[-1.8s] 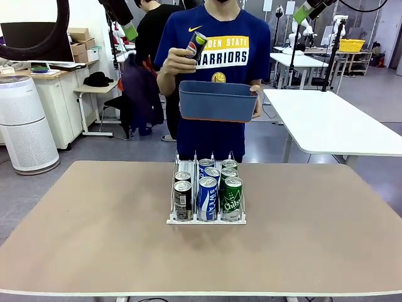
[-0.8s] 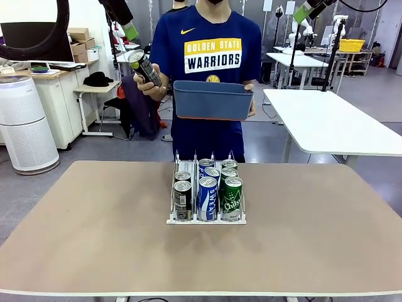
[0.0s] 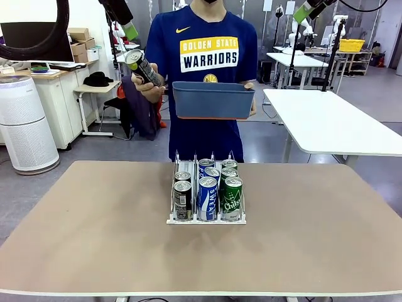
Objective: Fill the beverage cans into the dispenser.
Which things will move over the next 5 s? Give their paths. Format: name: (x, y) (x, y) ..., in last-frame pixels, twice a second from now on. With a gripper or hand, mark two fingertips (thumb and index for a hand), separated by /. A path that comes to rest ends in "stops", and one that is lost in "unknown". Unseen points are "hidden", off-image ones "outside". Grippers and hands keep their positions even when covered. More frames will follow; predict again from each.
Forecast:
black Pepsi can with lime band: (144, 69) (144, 72) (145, 75) (145, 77) (145, 77) (145, 77) (144, 79) stops
hand on the left: (153, 64)/(141, 81) (154, 66)/(142, 84) (154, 68)/(143, 87) (154, 69)/(143, 89) (154, 69)/(143, 89) (154, 69)/(143, 90) (153, 70)/(141, 91) stops
hand on the right: (245, 86)/(251, 109) (248, 88)/(253, 111) (251, 90)/(256, 113) stops
robot's left gripper: (132, 38)/(118, 20) (132, 38)/(118, 20) (132, 38)/(118, 20) (139, 43)/(125, 28) (143, 55)/(125, 44) (141, 76)/(121, 67) (142, 76)/(122, 66) (141, 75)/(121, 67) (144, 77)/(125, 70) (145, 82)/(127, 75) (147, 83)/(129, 76)

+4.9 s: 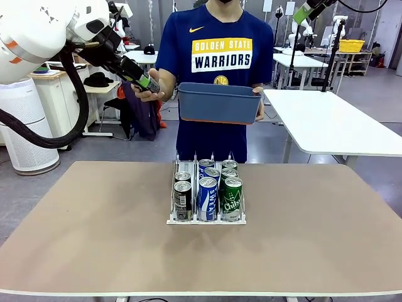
robot's left gripper: (146, 84)/(129, 77) (147, 78)/(129, 71) (148, 77)/(131, 70) (150, 78)/(132, 71) (148, 77)/(139, 74) (149, 79)/(138, 75) (146, 82)/(135, 77) stops

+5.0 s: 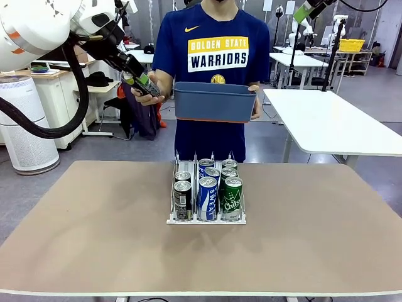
black Pepsi can with lime band: (141, 82) (141, 85) (141, 85) (142, 85) (148, 91) (165, 115) (177, 138) (177, 140) (179, 153) (182, 178) (184, 203)
hand on the left: (151, 73)/(139, 94) (153, 68)/(125, 99) (164, 76)/(152, 106) (174, 83)/(177, 110) (178, 82)/(179, 110) stops
robot's left gripper: (146, 82)/(134, 77) (146, 82)/(135, 77) (146, 82)/(135, 78) (146, 82)/(135, 78) (150, 84)/(139, 81) (173, 117)/(157, 115) (186, 132)/(169, 130) (185, 132)/(169, 130) (195, 151)/(176, 148) (215, 181)/(195, 175) (204, 209)/(185, 202)

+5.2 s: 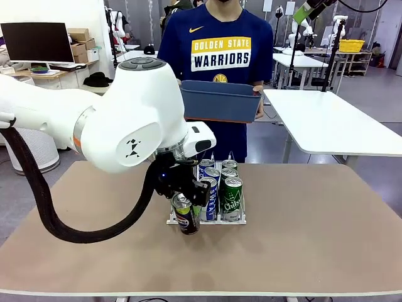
black Pepsi can with lime band: (185, 213) (190, 215) (185, 214) (181, 213) (179, 210) (175, 202) (177, 198) (177, 194) (180, 189) (184, 194) (183, 199)
black soda can: hidden hidden hidden hidden (183, 201) (183, 198) (184, 194) (185, 190) (185, 186) hidden (186, 189)
robot's left gripper: (198, 212)/(179, 205) (201, 213)/(182, 206) (197, 210)/(178, 205) (192, 210)/(174, 205) (191, 210)/(173, 205) (186, 199)/(169, 195) (186, 195)/(169, 192) (187, 189)/(171, 186) (191, 184)/(176, 181) (196, 189)/(181, 185) (194, 195)/(180, 191)

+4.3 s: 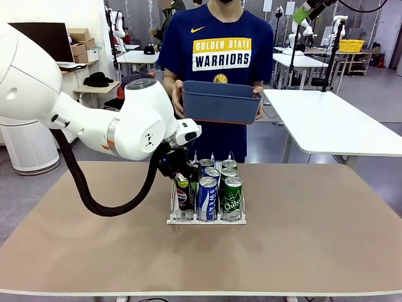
black Pepsi can with lime band: (184, 192) (184, 197) (183, 199) stops
robot's left gripper: (194, 187)/(180, 184) (195, 191)/(181, 187) (193, 196)/(180, 191) (197, 195)/(176, 187) (196, 190)/(173, 182) (196, 190)/(173, 182) (196, 189)/(173, 181) (196, 189)/(173, 181) (188, 170)/(167, 162) (133, 122)/(119, 113) (118, 60)/(104, 49)

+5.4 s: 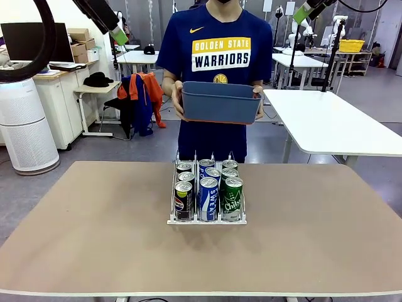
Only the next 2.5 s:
robot's left gripper: (124, 44)/(109, 33) (124, 43)/(110, 32) (125, 41)/(110, 30) (127, 33)/(112, 21) stops

